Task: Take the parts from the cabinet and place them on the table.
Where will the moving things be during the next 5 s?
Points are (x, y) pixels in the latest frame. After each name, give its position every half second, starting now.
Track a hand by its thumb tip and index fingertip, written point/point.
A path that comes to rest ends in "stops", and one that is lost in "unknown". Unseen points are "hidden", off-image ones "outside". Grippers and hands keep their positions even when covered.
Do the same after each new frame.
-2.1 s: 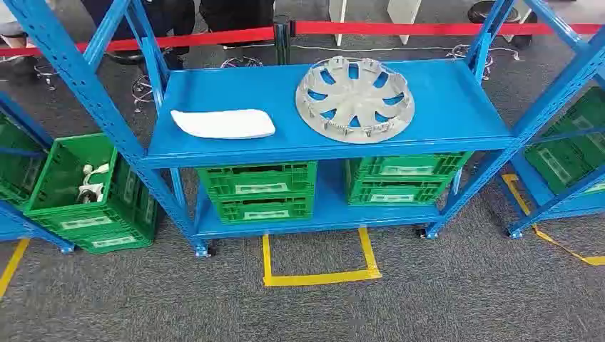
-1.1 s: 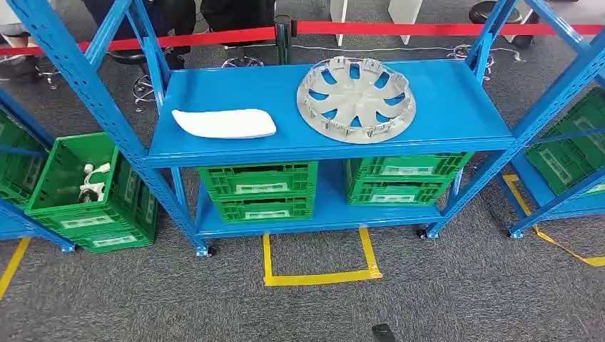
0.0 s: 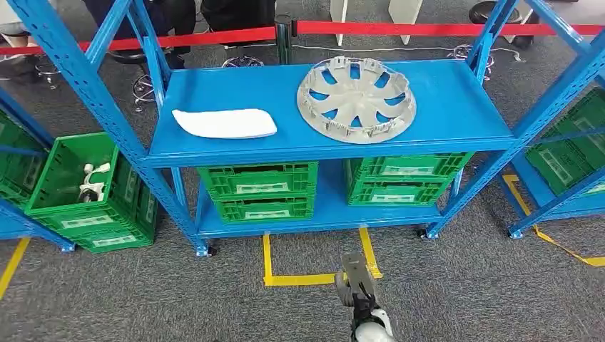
silver wheel hubcap: (355, 100) (357, 100) (359, 100) (360, 101) (358, 100) (360, 101) (366, 103) (369, 111) (391, 121) (395, 129) (394, 133)
right robot hand: (338, 273)/(345, 258) (324, 216)/(326, 199) (342, 180)/(344, 154) (368, 170)/(370, 136) (360, 172)/(361, 140) (356, 173)/(355, 141) (354, 173)/(353, 141) (345, 175)/(343, 144) (342, 178)/(341, 149) (339, 181)/(338, 152) (332, 180)/(331, 152)

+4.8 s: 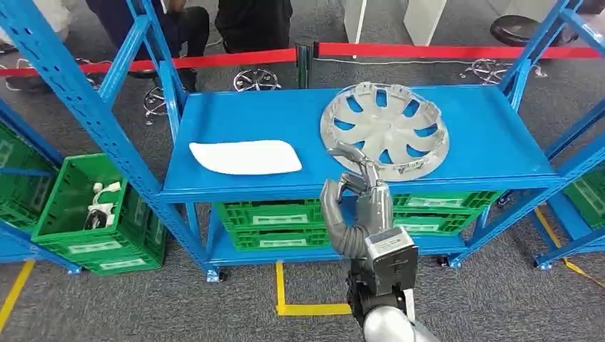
silver wheel hubcap: (385, 131) (407, 135) stops
right robot hand: (330, 180)/(328, 151) (336, 180)/(337, 152) (381, 155)/(383, 125) (435, 151)/(439, 125) (454, 154)/(456, 130) (433, 165)/(427, 142) (426, 171)/(420, 150) (418, 176)/(411, 156) (407, 185)/(398, 166) (401, 194)/(393, 175) (416, 182)/(411, 161)

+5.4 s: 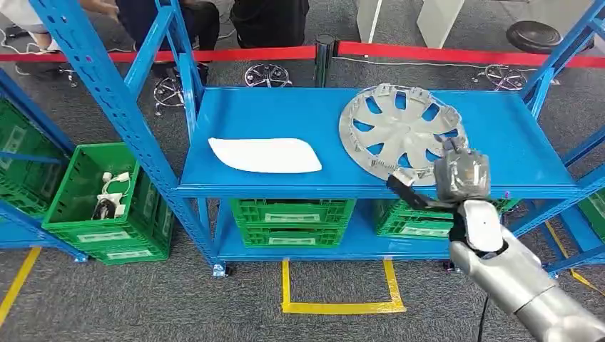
silver wheel hubcap: (404, 135) (404, 135) (405, 137) (400, 151) (398, 163) (403, 169) (408, 174) stops
right robot hand: (440, 161)/(438, 138) (505, 96)/(520, 62) (516, 94)/(533, 60) (503, 99)/(516, 66) (479, 113)/(487, 83) (409, 167)/(408, 140) (353, 209)/(345, 185) (371, 196)/(365, 172) (394, 180)/(392, 158) (383, 184)/(381, 163) (373, 193)/(369, 173)

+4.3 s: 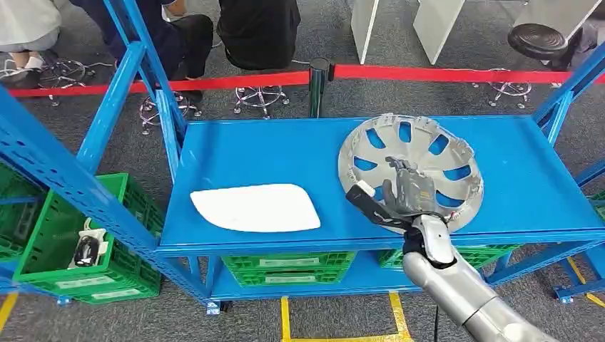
right robot hand: (387, 180)/(386, 159) (377, 189)/(374, 169) (370, 197)/(365, 178) (380, 194)/(376, 175) (402, 185)/(401, 166) (420, 173)/(422, 152) (438, 161)/(443, 139) (502, 58)/(510, 28) (416, 117)/(410, 92) (376, 193)/(378, 179) (387, 206)/(384, 190)

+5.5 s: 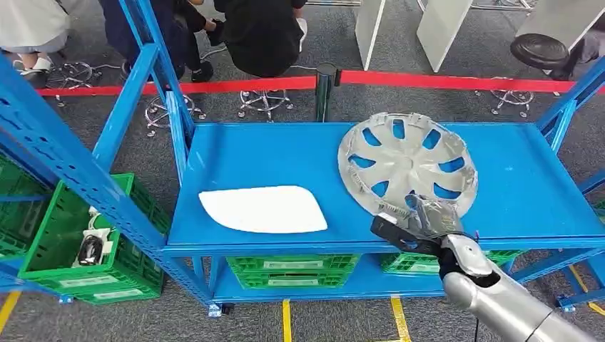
silver wheel hubcap: (407, 170) (404, 170) (406, 170) (406, 169) (406, 169) (404, 169) (402, 168) (406, 170) (411, 173) (431, 187) (436, 192)
right robot hand: (408, 212)/(407, 196) (422, 211)/(418, 197) (439, 207)/(436, 191) (450, 200)/(449, 182) (449, 201)/(447, 182) (431, 199)/(427, 178) (385, 188)/(378, 166) (371, 193)/(364, 174) (371, 199)/(364, 187) (386, 209)/(382, 197) (395, 214)/(393, 201)

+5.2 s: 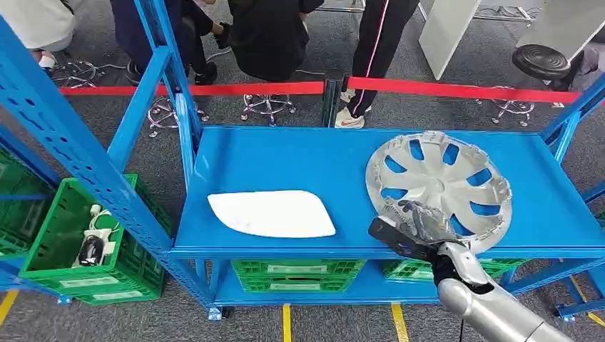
silver wheel hubcap: (439, 194) (446, 195) (453, 197) (459, 198) (462, 199) (465, 199) stops
right robot hand: (399, 215)/(397, 202) (430, 176)/(433, 157) (461, 136)/(469, 112) (481, 106)/(492, 77) (458, 115)/(467, 84) (428, 136)/(432, 105) (411, 171)/(412, 147) (400, 178)/(401, 157) (392, 180)/(391, 162) stops

